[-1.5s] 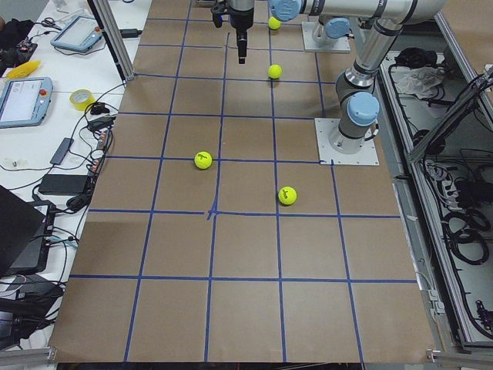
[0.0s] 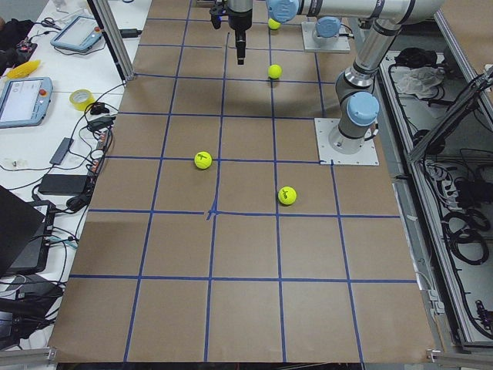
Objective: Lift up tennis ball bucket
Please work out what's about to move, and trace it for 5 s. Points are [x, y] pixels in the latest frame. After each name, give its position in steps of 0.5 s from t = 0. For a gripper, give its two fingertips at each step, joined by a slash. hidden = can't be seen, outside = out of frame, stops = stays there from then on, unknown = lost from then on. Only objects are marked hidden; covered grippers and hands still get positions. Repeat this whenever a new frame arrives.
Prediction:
clear tennis ball can: hidden hidden hidden hidden hidden hidden hidden hidden [192, 7] [194, 33] [197, 58]
right gripper: [240, 64]/[240, 56] [241, 64]/[241, 56] [241, 64]/[241, 56] [242, 64]/[242, 56] [243, 65]/[243, 57] [243, 65]/[243, 57] [243, 65]/[243, 58] [243, 67]/[243, 59] [241, 72]/[241, 64] [240, 78]/[240, 70] [240, 84]/[240, 76]

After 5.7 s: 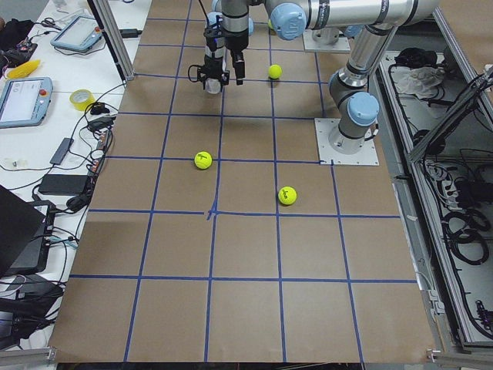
clear tennis ball can: [213, 78] [213, 80] [213, 82] [213, 82] [213, 82] [213, 82] [213, 82] [213, 82] [213, 82] [211, 82] [202, 75]
right gripper: [240, 85]/[240, 76] [239, 85]/[239, 76] [239, 86]/[239, 77] [234, 89]/[234, 79] [225, 93]/[225, 84] [216, 97]/[216, 88] [212, 101]/[212, 91] [212, 100]/[212, 92] [213, 99]/[213, 92] [212, 97]/[212, 91] [204, 85]/[203, 80]
left gripper: [204, 88]/[222, 89] [200, 82]/[219, 83] [197, 75]/[217, 78] outside outside outside outside outside outside outside outside

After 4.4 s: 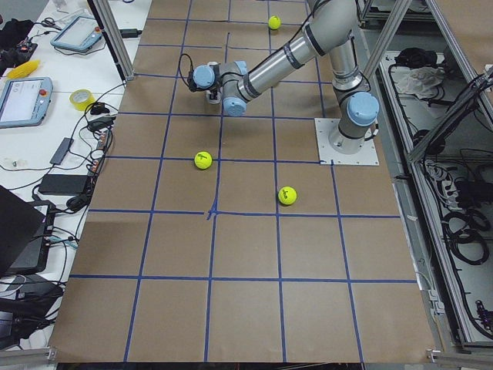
clear tennis ball can: [213, 82] [204, 76] [195, 70] [191, 69] [193, 74] [194, 78] stops
right gripper: [213, 99]/[213, 92] [205, 87]/[205, 81] [197, 75]/[196, 70] [192, 69]/[192, 64] [191, 68]/[191, 62] [190, 66]/[191, 60] [190, 67]/[192, 61] [191, 64]/[198, 62] [196, 60]/[204, 51] [203, 59]/[210, 46] [212, 62]/[215, 51]

